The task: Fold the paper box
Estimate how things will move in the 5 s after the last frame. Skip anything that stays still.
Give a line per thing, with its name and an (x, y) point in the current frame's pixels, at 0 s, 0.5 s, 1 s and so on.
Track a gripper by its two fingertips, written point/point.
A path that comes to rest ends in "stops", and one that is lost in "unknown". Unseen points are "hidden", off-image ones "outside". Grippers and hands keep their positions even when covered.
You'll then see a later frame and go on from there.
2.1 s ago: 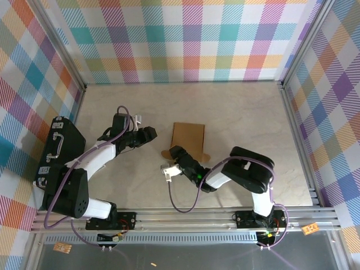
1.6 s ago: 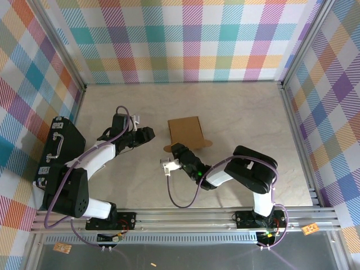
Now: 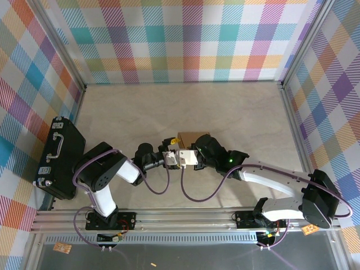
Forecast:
brown cardboard box: (195, 148) (195, 151) (193, 149) (193, 143) (205, 151) (205, 151) (201, 148) (194, 148) stops
robot's left gripper: (180, 141)/(185, 158) (187, 144)/(189, 156) (180, 140)/(184, 149) (171, 142)/(175, 148) (171, 143)/(177, 152) (146, 121)/(162, 125) (135, 126)/(152, 123) (142, 128)/(152, 131) (161, 120)/(165, 127) (173, 124)/(175, 132) (176, 125)/(177, 130)
robot's right gripper: (188, 152)/(188, 151) (188, 153)/(188, 150) (192, 160)/(195, 136) (202, 137)/(217, 121) (209, 137)/(227, 128) (205, 140)/(219, 136) (199, 137)/(202, 135) (190, 140)/(191, 136) (201, 133)/(212, 123) (218, 144)/(225, 142) (216, 143)/(219, 142)

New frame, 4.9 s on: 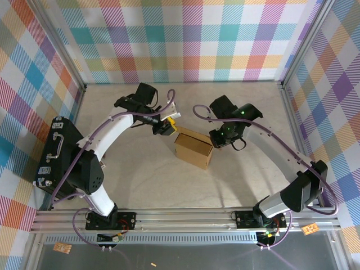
brown cardboard box: (194, 148) (195, 148) (195, 143) (195, 141) (196, 138) (195, 136) (194, 136) (194, 137) stops
robot's left gripper: (175, 125)/(176, 131) (178, 131)/(178, 132) (175, 129)/(176, 130) (174, 131)/(175, 131) (177, 127)/(178, 127) (176, 125)/(177, 125) (176, 125)/(176, 125) (177, 125)/(177, 125) (178, 125)/(178, 125) (177, 126)/(178, 126) (175, 126)/(175, 126)
robot's right gripper: (216, 143)/(220, 141) (217, 142)/(217, 142) (213, 136)/(214, 136) (213, 132)/(214, 133) (214, 127)/(215, 127) (213, 125)/(215, 125) (213, 124)/(213, 124) (212, 130)/(213, 130) (214, 130)/(214, 130) (214, 129)/(223, 130) (212, 128)/(220, 128)

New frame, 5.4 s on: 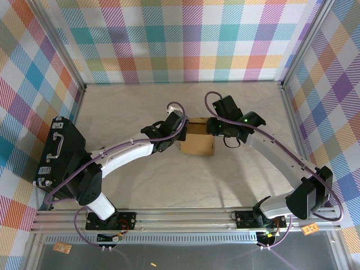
robot's left gripper: (178, 127)/(179, 127) (181, 127)/(181, 127) (181, 127)/(182, 127) (182, 127)/(182, 127) (182, 127)/(183, 127) (182, 129)/(183, 129) (179, 130)/(183, 131) (169, 127)/(183, 129) (170, 129)/(182, 128) (171, 125)/(182, 121) (176, 133)/(183, 131)
robot's right gripper: (211, 127)/(219, 128) (215, 128)/(220, 128) (216, 129)/(217, 129) (214, 132)/(223, 132) (212, 117)/(225, 119) (208, 121)/(221, 124) (209, 124)/(219, 127) (208, 126)/(218, 129) (210, 128)/(219, 130) (209, 129)/(219, 131) (209, 133)/(218, 134)

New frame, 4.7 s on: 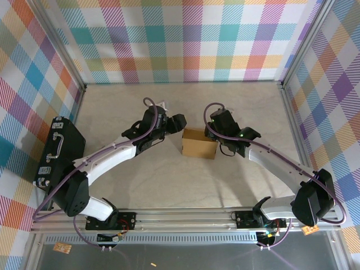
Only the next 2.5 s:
brown cardboard box: (200, 143) (200, 144) (201, 144) (201, 143) (199, 161) (199, 161)
robot's left gripper: (174, 123)/(184, 120) (175, 134)/(183, 131) (179, 133)/(185, 131) (182, 134)/(185, 133) (163, 154)/(171, 151) (141, 131)/(160, 136)
robot's right gripper: (209, 129)/(219, 131) (208, 134)/(219, 135) (219, 141)/(225, 142) (218, 141)/(224, 142) (222, 180)/(229, 182) (228, 130)/(249, 131)

